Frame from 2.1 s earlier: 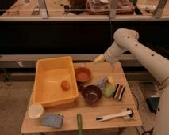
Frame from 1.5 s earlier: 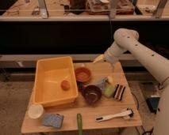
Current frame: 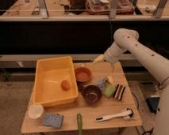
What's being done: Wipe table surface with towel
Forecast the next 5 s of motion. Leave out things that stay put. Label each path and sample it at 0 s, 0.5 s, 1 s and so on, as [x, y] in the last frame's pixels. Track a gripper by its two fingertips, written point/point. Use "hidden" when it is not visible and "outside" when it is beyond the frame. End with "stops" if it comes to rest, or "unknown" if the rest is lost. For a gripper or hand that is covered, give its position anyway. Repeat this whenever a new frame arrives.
robot's right gripper: [110, 70]/[94, 64] [110, 70]/[94, 64] [106, 71]/[90, 66] [106, 80]/[90, 75] [105, 83]/[90, 77] [104, 83]/[88, 79] [104, 87]/[89, 82] [101, 87]/[95, 84] [100, 84]/[96, 83] [103, 82]/[101, 81] [103, 82]/[101, 81]

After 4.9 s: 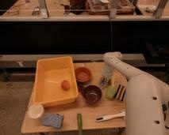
blue-gray towel: [104, 83] [104, 83] [104, 83] [104, 83] [105, 82] [105, 80] [105, 77] [103, 76] [101, 78] [100, 75] [98, 78]
robot's right gripper: [103, 82]/[101, 81] [103, 82]/[101, 81] [103, 82]/[101, 81] [103, 82]/[101, 81] [103, 82]/[101, 81] [104, 77]/[103, 76] [105, 73]/[103, 73] [102, 75]/[101, 74] [101, 74]/[99, 74] [99, 72]/[98, 71] [95, 75]/[94, 74]

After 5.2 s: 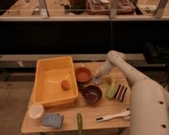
blue-gray towel: [97, 80] [107, 82] [111, 78] [104, 76] [99, 80] [105, 85] [109, 80] [104, 77] [99, 81] [105, 86] [106, 81]
robot's right gripper: [96, 77]/[95, 77] [106, 80]/[105, 79] [112, 76]/[110, 75] [103, 71]/[102, 71] [96, 76]/[95, 76] [104, 84]/[102, 83] [111, 78]/[110, 77] [103, 72]/[102, 71] [97, 79]/[96, 79] [104, 82]/[102, 81] [110, 76]/[108, 75]

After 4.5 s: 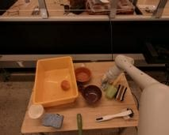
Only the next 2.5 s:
blue-gray towel: [105, 86] [106, 81] [104, 78] [98, 78] stops
robot's right gripper: [104, 82]/[102, 81] [110, 76]/[108, 75] [102, 74]/[100, 74] [97, 76]/[96, 75] stops

